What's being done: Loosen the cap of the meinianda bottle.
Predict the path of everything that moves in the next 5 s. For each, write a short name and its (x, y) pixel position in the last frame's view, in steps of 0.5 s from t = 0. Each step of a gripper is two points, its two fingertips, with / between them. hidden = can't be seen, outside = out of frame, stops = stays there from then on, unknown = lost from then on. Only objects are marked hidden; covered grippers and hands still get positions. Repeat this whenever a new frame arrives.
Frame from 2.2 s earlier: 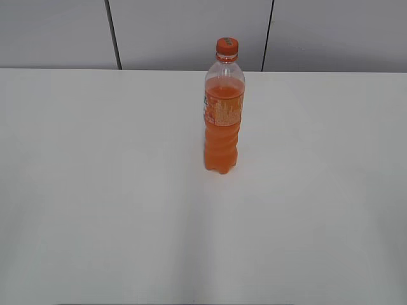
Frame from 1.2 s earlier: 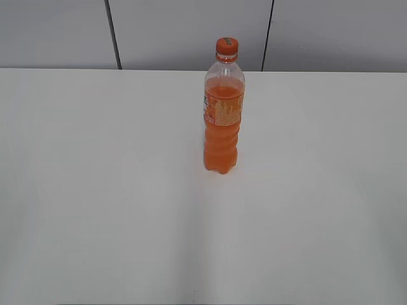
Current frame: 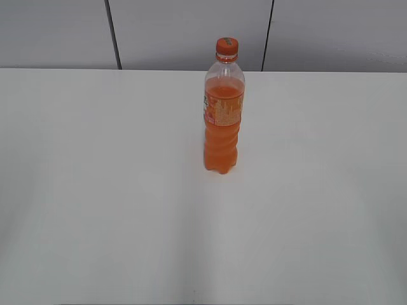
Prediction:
robot's left gripper: outside outside outside outside outside/(7, 34) (14, 54)/(43, 59) (78, 82)/(97, 93) (122, 95)/(136, 112) (163, 110)/(176, 129) (200, 110)/(213, 131) (215, 113)/(229, 133)

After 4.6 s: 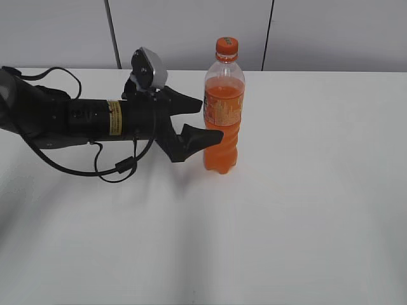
robot's left gripper: (203, 112)/(216, 132) (218, 111)/(232, 131) (226, 115)/(240, 135) (226, 119)/(237, 133) stops
robot's right gripper: outside outside outside outside outside outside outside (335, 12)/(364, 10) (239, 10)/(269, 5) (220, 36)/(249, 30) (221, 44)/(242, 40)

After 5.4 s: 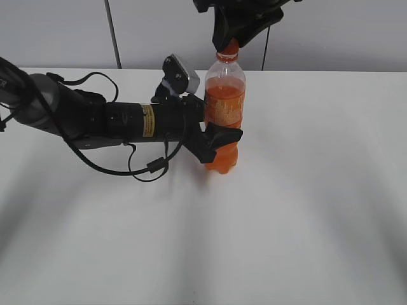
orange bottle cap: (228, 46) (227, 45) (220, 29) hidden hidden hidden hidden (363, 153) stops
robot's left gripper: (226, 119)/(237, 133) (226, 119)/(237, 133) (226, 119)/(237, 133) (226, 119)/(237, 133) (226, 119)/(237, 133) (226, 119)/(237, 133) (226, 119)/(237, 133) (228, 119)/(239, 134) (228, 120)/(239, 134) (227, 116)/(242, 139) (202, 132)/(208, 154)
robot's right gripper: (222, 45)/(239, 41) (226, 49)/(233, 37) (218, 27)/(223, 14) outside outside outside (379, 122)/(394, 122) (362, 155)/(375, 155) (353, 161)/(383, 158) (369, 115)/(402, 113) (394, 70)/outside

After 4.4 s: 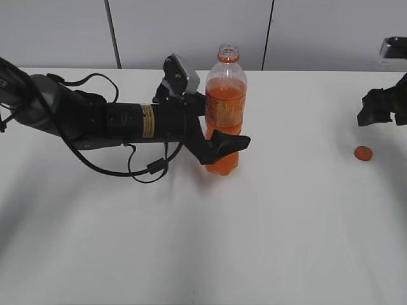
robot's left gripper: (227, 115)/(243, 138) (207, 132)/(214, 154) (154, 131)/(156, 149) (69, 60)/(91, 71) outside outside outside outside outside outside outside
robot's right gripper: (366, 123)/(399, 120) (392, 73)/outside (403, 70)/outside outside outside outside outside outside outside outside outside

